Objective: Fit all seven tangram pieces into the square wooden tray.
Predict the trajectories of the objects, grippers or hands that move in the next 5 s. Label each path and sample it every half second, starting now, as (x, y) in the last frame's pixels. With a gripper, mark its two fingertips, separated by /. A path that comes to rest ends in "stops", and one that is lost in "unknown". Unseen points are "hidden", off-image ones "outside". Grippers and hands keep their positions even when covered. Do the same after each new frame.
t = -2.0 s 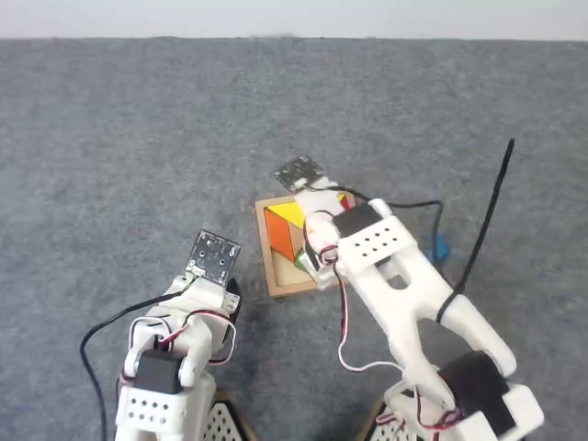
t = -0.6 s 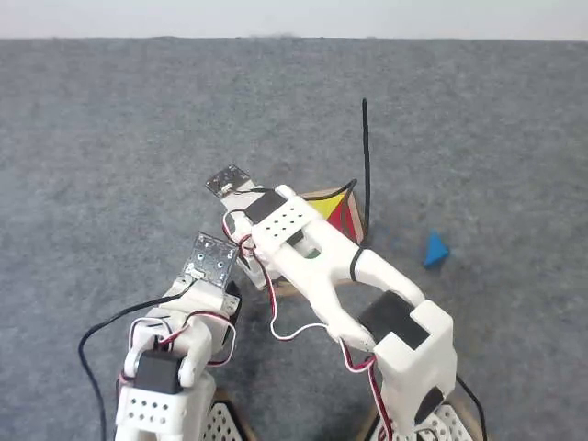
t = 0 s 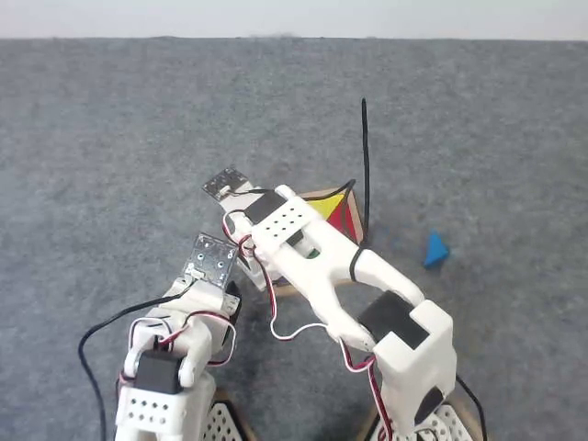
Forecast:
right gripper: (277, 276)/(297, 260) (307, 259)/(327, 245) (343, 254)/(365, 242) (381, 252)/(405, 243) (419, 251)/(445, 243) (421, 250)/(447, 244) (418, 255)/(446, 250) (419, 259)/(447, 255) (416, 259)/(445, 253) (416, 257)/(443, 249) (419, 255)/(444, 246)

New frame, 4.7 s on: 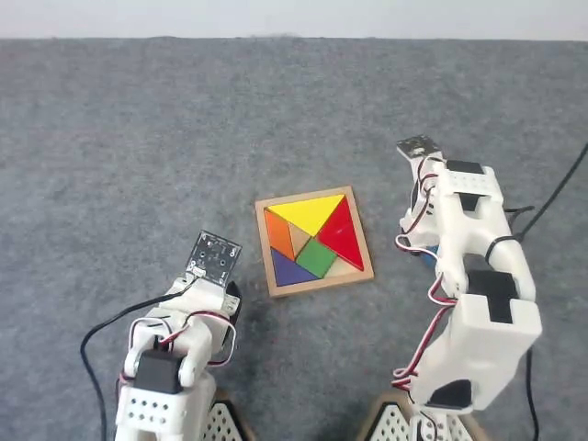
small blue triangle piece: (435, 250) (435, 250) (435, 250) (433, 252) hidden hidden hidden (338, 262) hidden (341, 267) (341, 267)
right gripper: (417, 255)/(444, 246) (419, 255)/(445, 246) (422, 255)/(445, 246) (423, 255)/(443, 247) (397, 258)/(414, 249) (355, 263)/(370, 252) (337, 260)/(341, 243) (341, 270)/(337, 253) (342, 277)/(334, 257) (341, 252)/(345, 234) (366, 276)/(376, 265)

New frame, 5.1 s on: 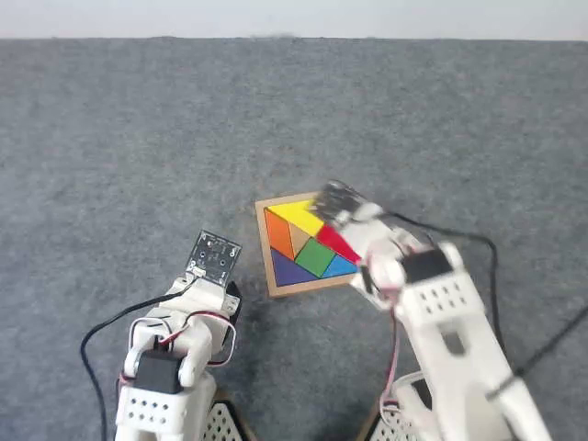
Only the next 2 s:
right gripper: (372, 283)/(383, 274) (391, 292)/(401, 285) (410, 301)/(418, 297) (416, 302)/(424, 300) (421, 301)/(429, 300)

